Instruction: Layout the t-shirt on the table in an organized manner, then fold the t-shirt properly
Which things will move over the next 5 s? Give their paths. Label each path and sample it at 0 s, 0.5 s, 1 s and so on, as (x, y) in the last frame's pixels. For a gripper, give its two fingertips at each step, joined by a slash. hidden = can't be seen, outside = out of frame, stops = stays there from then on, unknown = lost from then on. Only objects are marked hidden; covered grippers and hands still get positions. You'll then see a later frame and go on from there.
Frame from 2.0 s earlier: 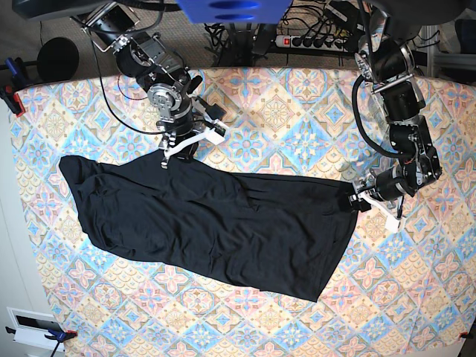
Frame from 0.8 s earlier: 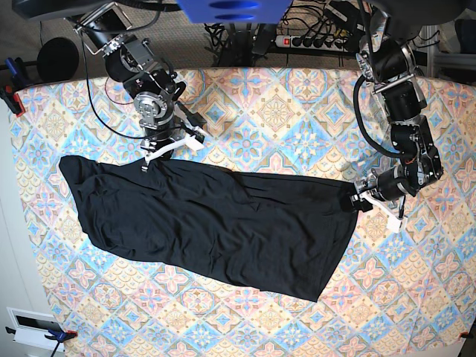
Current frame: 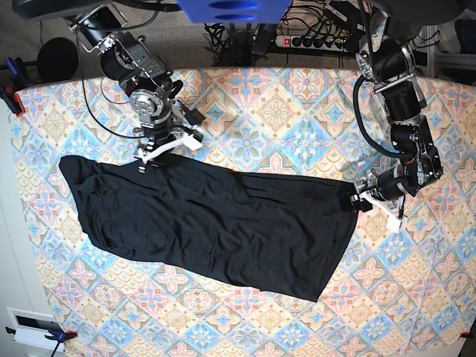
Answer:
robot's left gripper: (356, 200)/(341, 204) (356, 198)/(341, 202) (356, 196)/(341, 200) (356, 197)/(341, 200) (356, 196)/(341, 200) (355, 196)/(340, 200) (354, 194)/(340, 197) (353, 194)/(339, 197) (349, 193)/(335, 197) stops
robot's right gripper: (161, 149)/(154, 164) (156, 151)/(152, 159) (154, 153)/(154, 154) (156, 185)/(156, 186) (150, 197)/(150, 198) (167, 195)/(161, 207) (126, 216)/(112, 231) (63, 211)/(45, 200) (80, 181)/(77, 167) (75, 167)/(73, 151) (73, 169)/(72, 153)

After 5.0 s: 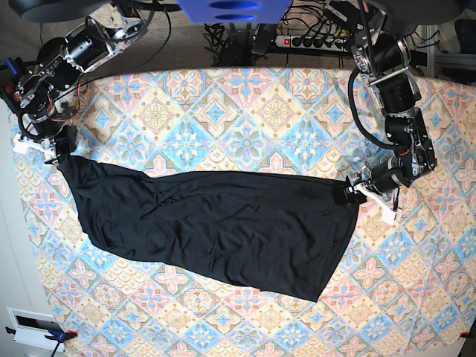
black long-sleeved t-shirt: (218, 225) (218, 225) (218, 225) (218, 225) (218, 225) (218, 225) (218, 225) (218, 225) (219, 225) (221, 219) (225, 203)
robot's left gripper: (349, 192)/(335, 196) (349, 192)/(335, 196) (349, 192)/(335, 196) (350, 191)/(335, 195) (345, 186)/(332, 191) (363, 178)/(349, 184) (371, 169)/(358, 178) (347, 182)/(335, 191) (344, 187)/(335, 197) (341, 189)/(341, 190) (362, 155)/(362, 155)
robot's right gripper: (73, 169)/(72, 153) (79, 165)/(80, 150) (83, 169)/(82, 154) (97, 175)/(96, 160) (97, 168)/(97, 168) (98, 168)/(98, 167) (98, 168)/(98, 167) (98, 168)/(98, 167) (101, 168)/(101, 168) (108, 171)/(108, 170) (92, 155)/(92, 154)

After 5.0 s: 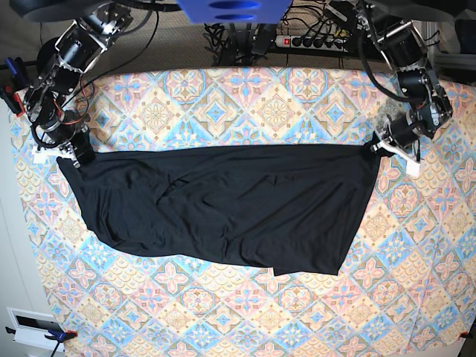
black long-sleeved t-shirt: (225, 203) (227, 184) (227, 166) (226, 156) stops
robot's left gripper: (362, 155)/(362, 155) (368, 128)/(368, 128) (365, 97)/(365, 97) (366, 92)/(365, 92) (366, 92)/(365, 92) (367, 91)/(358, 94) (380, 90)/(370, 94) (417, 103)/(405, 108) (430, 173)/(416, 176) (362, 239)/(348, 243) (356, 238)/(340, 242)
robot's right gripper: (92, 155)/(92, 154) (87, 130)/(87, 130) (86, 117)/(85, 116) (84, 105)/(84, 105) (83, 103)/(83, 103) (86, 109)/(80, 101) (59, 98)/(53, 88) (37, 129)/(29, 120) (93, 155)/(81, 150) (119, 151)/(106, 148) (126, 150)/(114, 146)

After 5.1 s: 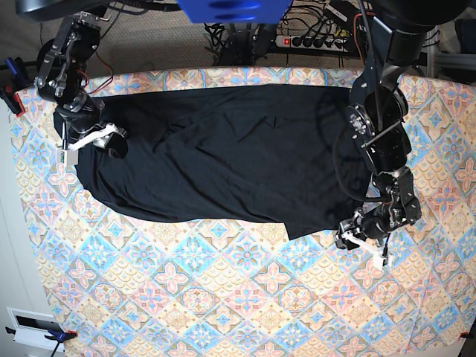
black long-sleeved t-shirt: (225, 155) (225, 155) (225, 155) (226, 155) (227, 156) (231, 160) (235, 164) stops
robot's left gripper: (352, 236)/(337, 240) (330, 236)/(315, 240) (307, 232)/(290, 230) (303, 223)/(295, 221) (304, 229)/(303, 229) (333, 266)/(331, 266) (362, 287)/(360, 287) (390, 304)/(389, 305) (374, 327)/(373, 328) (374, 283)/(355, 299) (378, 232)/(353, 251)
robot's right gripper: (126, 150)/(114, 146) (130, 149)/(119, 144) (131, 148)/(119, 144) (131, 149)/(119, 144) (131, 149)/(119, 144) (133, 140)/(122, 134) (133, 139)/(122, 133) (144, 136)/(133, 132) (145, 134)/(134, 129) (144, 137)/(133, 132) (169, 186)/(156, 194)

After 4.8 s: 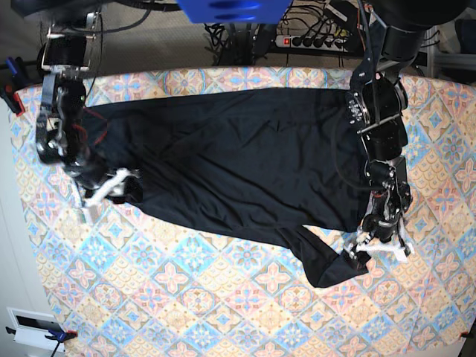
black long-sleeved t-shirt: (237, 167) (237, 167) (237, 167) (237, 167) (237, 167) (235, 168) (235, 168) (234, 168) (234, 168) (230, 168) (224, 167)
robot's left gripper: (378, 244)/(354, 265) (361, 233)/(329, 240) (337, 226)/(305, 222) (333, 224)/(308, 221) (332, 217)/(313, 215) (332, 217)/(313, 215) (333, 215)/(314, 213) (352, 208)/(333, 207) stops
robot's right gripper: (141, 190)/(128, 190) (174, 176)/(162, 184) (163, 178)/(150, 186) (162, 203)/(148, 212) (130, 184)/(117, 193) (130, 217)/(118, 225) (129, 200)/(116, 208) (129, 191)/(117, 199) (118, 191)/(107, 199) (103, 181)/(91, 189) (77, 166)/(65, 174)

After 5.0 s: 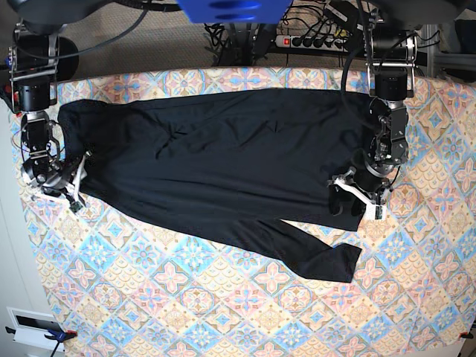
robot's left gripper: (351, 208)/(333, 207) (351, 208)/(333, 207) (352, 208)/(333, 207) (349, 208)/(330, 207) (349, 206)/(331, 205) (349, 206)/(330, 205) (368, 205)/(358, 210) (388, 203)/(380, 209) (370, 213)/(362, 222) (349, 217)/(340, 224) (338, 217)/(329, 225)
robot's right gripper: (77, 166)/(65, 174) (68, 174)/(54, 183) (68, 188)/(50, 199) (71, 184)/(56, 182) (95, 190)/(82, 183) (110, 193)/(97, 187) (108, 187)/(107, 187) stops

